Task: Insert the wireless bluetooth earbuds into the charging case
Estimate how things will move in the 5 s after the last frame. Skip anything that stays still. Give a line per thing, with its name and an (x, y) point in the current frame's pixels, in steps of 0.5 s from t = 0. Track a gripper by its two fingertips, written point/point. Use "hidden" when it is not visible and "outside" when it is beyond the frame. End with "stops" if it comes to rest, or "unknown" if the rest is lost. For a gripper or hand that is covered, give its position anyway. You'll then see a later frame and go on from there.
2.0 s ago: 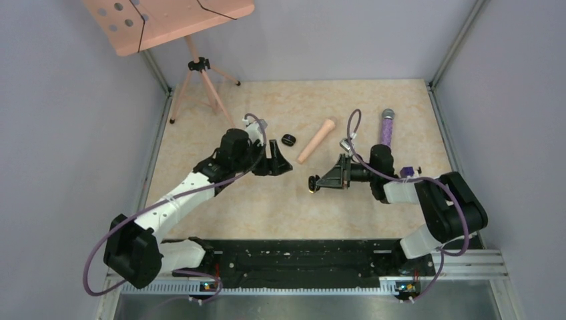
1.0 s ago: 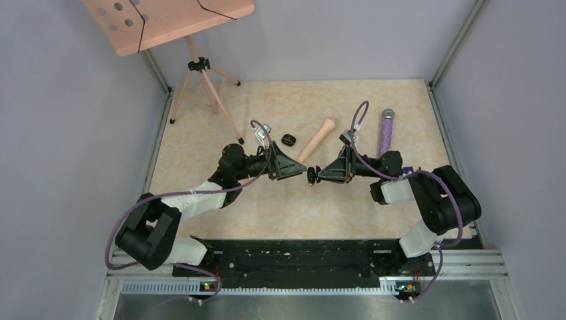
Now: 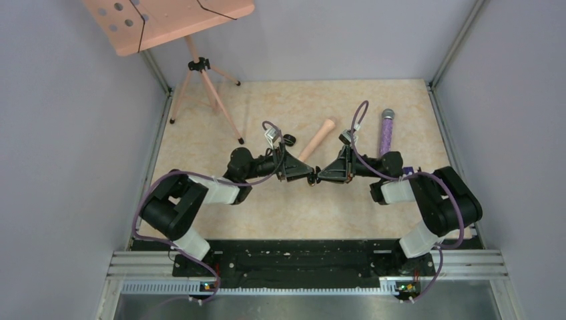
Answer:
black earbud charging case: (313, 176) (313, 176) (309, 173) (305, 171) (299, 173) (293, 175) (289, 177) stops
robot's left gripper: (312, 173)/(313, 169) (313, 173)/(314, 170) (310, 173)/(312, 171) (301, 164)/(304, 163) (294, 170)/(299, 170) (287, 171)/(292, 171) stops
robot's right gripper: (317, 175)/(316, 176) (317, 175)/(316, 176) (326, 166)/(324, 170) (371, 134)/(392, 143) (413, 159)/(424, 170) (394, 170)/(403, 179) (413, 167)/(428, 177) (415, 171)/(426, 178) (419, 170)/(423, 173) (418, 169)/(422, 172) (416, 169)/(417, 170)

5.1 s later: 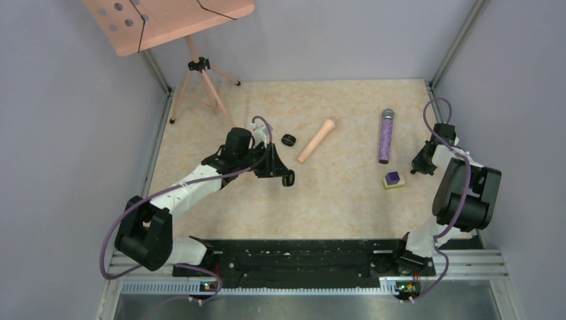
robot's left gripper: (285, 174)/(290, 173) (285, 173)/(290, 173) (285, 173)/(291, 173) (285, 173)/(291, 173) (285, 173)/(291, 172) (276, 170)/(282, 169) (263, 168)/(270, 167) (267, 173)/(274, 172) (274, 171)/(281, 170) (279, 170)/(285, 170) (289, 163)/(292, 163)
robot's right gripper: (415, 170)/(417, 170) (412, 171)/(415, 173) (409, 172)/(414, 175) (407, 174)/(410, 176) (399, 153)/(402, 154) (329, 166)/(332, 166) (294, 186)/(305, 185) (303, 165)/(316, 166) (286, 174)/(297, 173) (294, 170)/(303, 171) (302, 175)/(302, 171)

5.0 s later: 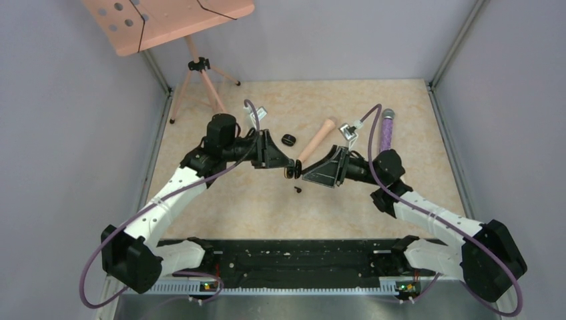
robot's right gripper: (303, 175)/(302, 171) (300, 172)/(298, 169) (298, 169)/(297, 168) (298, 168)/(296, 167) (286, 162)/(291, 159) (286, 165)/(294, 163) (290, 167)/(295, 166) (297, 169)/(298, 168) stops

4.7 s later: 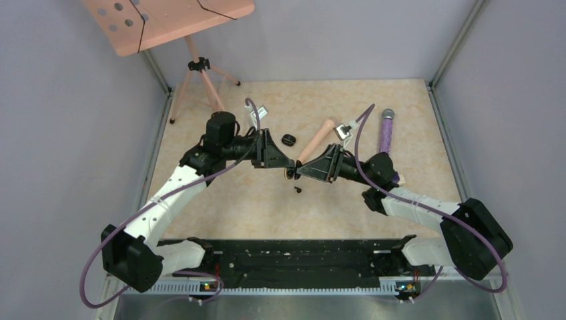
black earbud charging case: (293, 170) (293, 169) (293, 169) (293, 169) (305, 168) (333, 172) (337, 176) stops
robot's left gripper: (289, 163)/(293, 163) (290, 163)/(293, 163) (290, 163)/(293, 163) (289, 163)/(293, 163) (280, 163)/(294, 162) (274, 180)/(293, 180) (285, 190)/(299, 193) (291, 176)/(301, 178) (285, 180)/(294, 181) (286, 189)/(295, 191) (280, 192)/(292, 195)
robot's right gripper: (297, 169)/(296, 168) (297, 169)/(296, 168) (296, 166)/(295, 165) (295, 166)/(294, 165) (302, 164)/(302, 164) (335, 169)/(336, 170) (340, 173)/(342, 174) stops

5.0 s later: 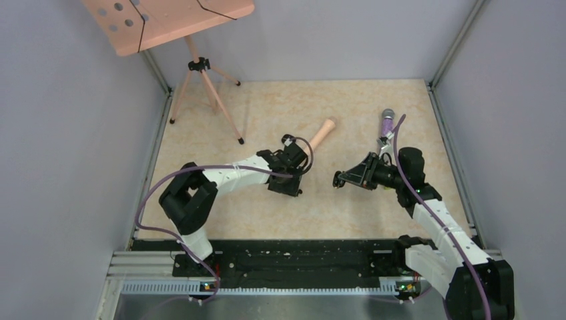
robot's left gripper: (280, 192)/(293, 195) (294, 190)/(305, 193) (294, 192)/(302, 195) (296, 192)/(302, 193) (295, 191)/(302, 193) (294, 191)/(303, 192) (294, 191)/(301, 192) stops

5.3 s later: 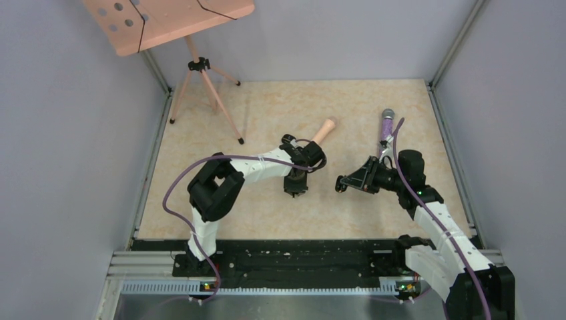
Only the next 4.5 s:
black earbud charging case: (341, 184) (341, 184) (341, 184) (341, 184) (341, 184) (341, 184) (341, 184) (341, 184) (340, 182) (332, 177)
robot's left gripper: (292, 194)/(297, 195) (293, 194)/(297, 194) (290, 181)/(295, 181) (288, 191)/(292, 192) (287, 193)/(296, 195) (287, 193)/(295, 194) (289, 191)/(296, 191) (290, 191)/(295, 192) (288, 188)/(292, 189) (292, 146)/(297, 146)

